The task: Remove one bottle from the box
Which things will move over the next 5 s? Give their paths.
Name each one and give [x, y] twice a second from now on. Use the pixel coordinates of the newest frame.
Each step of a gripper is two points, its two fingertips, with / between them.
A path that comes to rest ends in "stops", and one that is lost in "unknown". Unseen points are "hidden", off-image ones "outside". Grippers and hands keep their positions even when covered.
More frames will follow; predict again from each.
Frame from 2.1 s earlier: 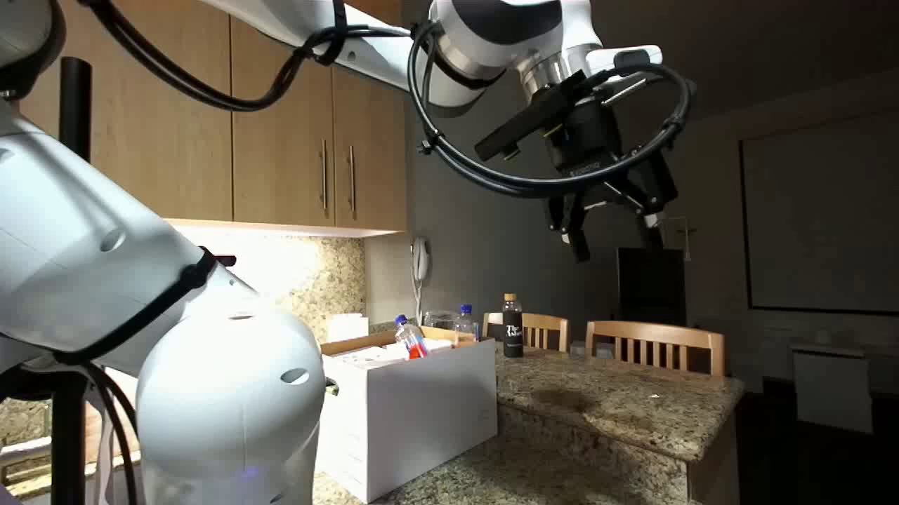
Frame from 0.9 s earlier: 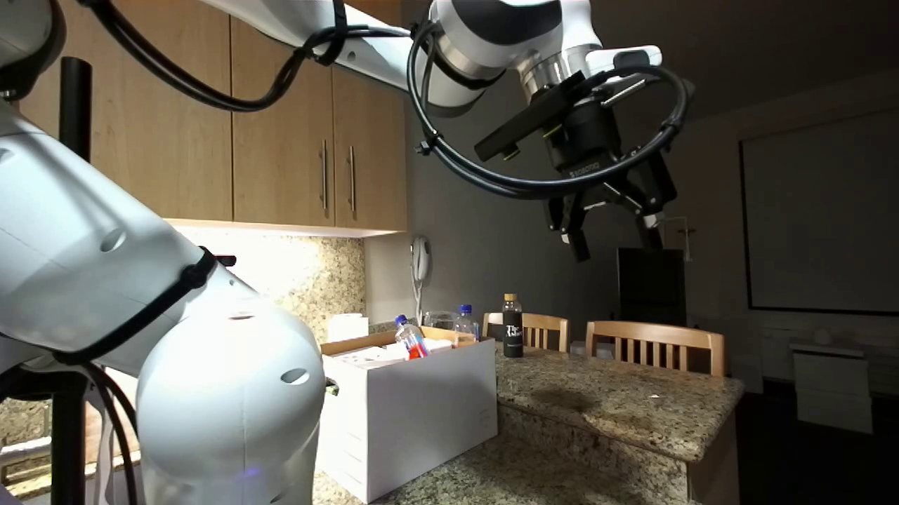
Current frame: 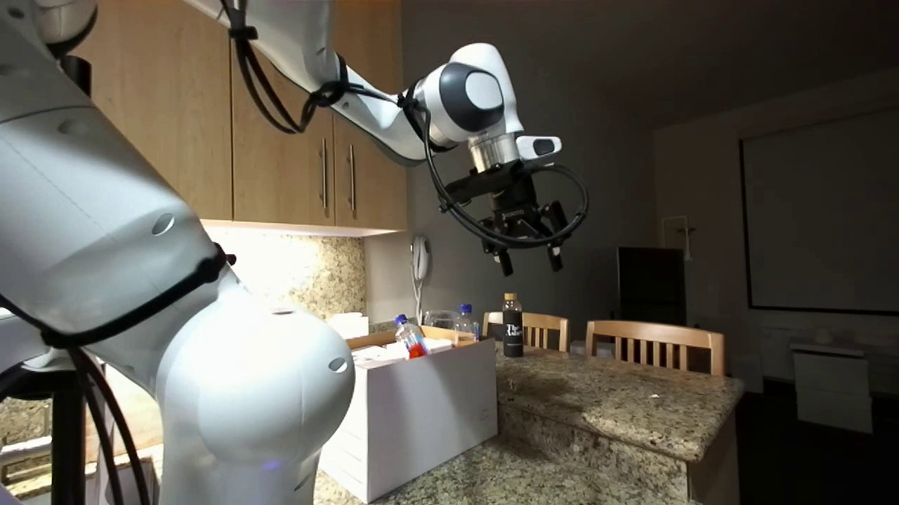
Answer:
Fiji water bottle with blue cap: [414, 345] [414, 345] [414, 345] [414, 345] [414, 345] [414, 345] [414, 345] [414, 345] [414, 345] [423, 344] [438, 349]
gripper: [558, 271]/[513, 275] [501, 271]/[463, 278] [449, 261]/[415, 269] [452, 262]/[417, 270] [445, 284]/[411, 290] [418, 299]/[386, 306] [402, 300]/[371, 307] [411, 312]/[381, 321] [418, 313]/[395, 322] [419, 319]/[409, 323] [416, 319]/[414, 320]

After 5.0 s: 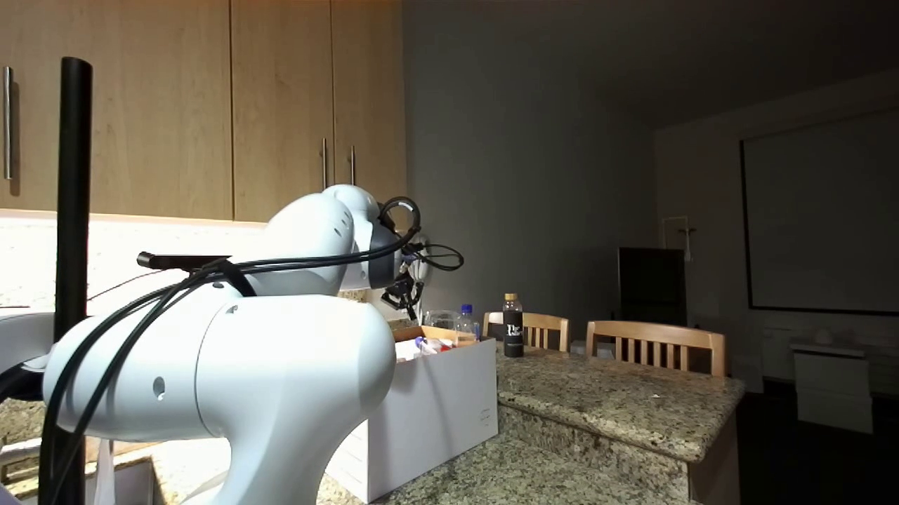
Fiji water bottle with blue cap: [438, 349] [438, 349] [438, 349] [438, 348] [438, 343] [437, 338] [439, 321] [446, 272] [461, 249] [467, 244] [483, 238]
gripper: [416, 319]/[414, 320] [421, 319]/[405, 323] [432, 325]/[403, 332] [433, 343]/[404, 347] [431, 347]/[415, 349] [430, 344]/[418, 345] [438, 300]/[427, 302] [450, 249]/[439, 252] [471, 221]/[462, 225] [475, 218]/[465, 222] [491, 208]/[483, 211]

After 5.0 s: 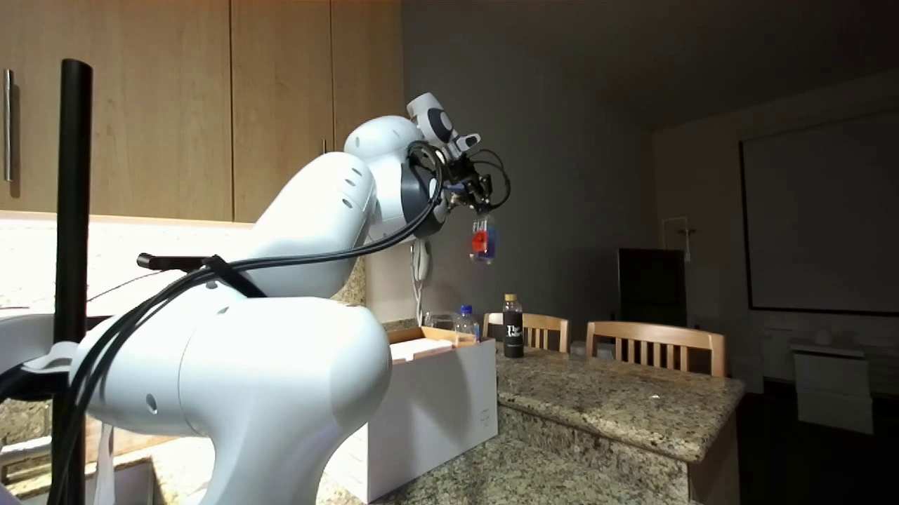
Fiji water bottle with blue cap: [483, 238] [518, 244] [552, 250] [549, 261] [541, 265] [545, 299] [563, 314] [583, 313] [589, 310] [596, 323] [609, 338]
gripper: [491, 208]/[483, 211] [546, 200]/[538, 202] [564, 217]/[556, 219] [562, 231]/[554, 233] [557, 236]/[549, 237] [560, 273]/[553, 274] [580, 285]/[572, 286] [594, 281]/[587, 283] [595, 278]/[589, 280] [597, 294]/[591, 293] [613, 311]/[608, 309]

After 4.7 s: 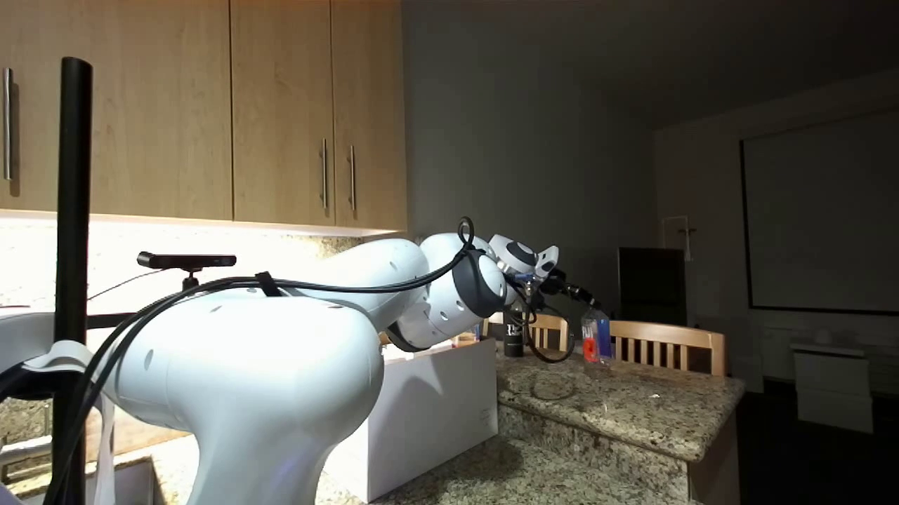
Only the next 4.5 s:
Fiji water bottle with blue cap: [597, 335] [619, 341] [628, 338] [630, 337] [631, 347] [620, 356] [584, 371] [575, 382] stops
gripper: [601, 306]/[595, 305] [626, 313]/[621, 310] [635, 312]/[631, 309] [636, 310]/[631, 308] [635, 311]/[630, 307] [635, 311]/[624, 304] [634, 310]/[623, 304] [630, 312]/[618, 306] [621, 313]/[606, 309] [622, 313]/[606, 309]

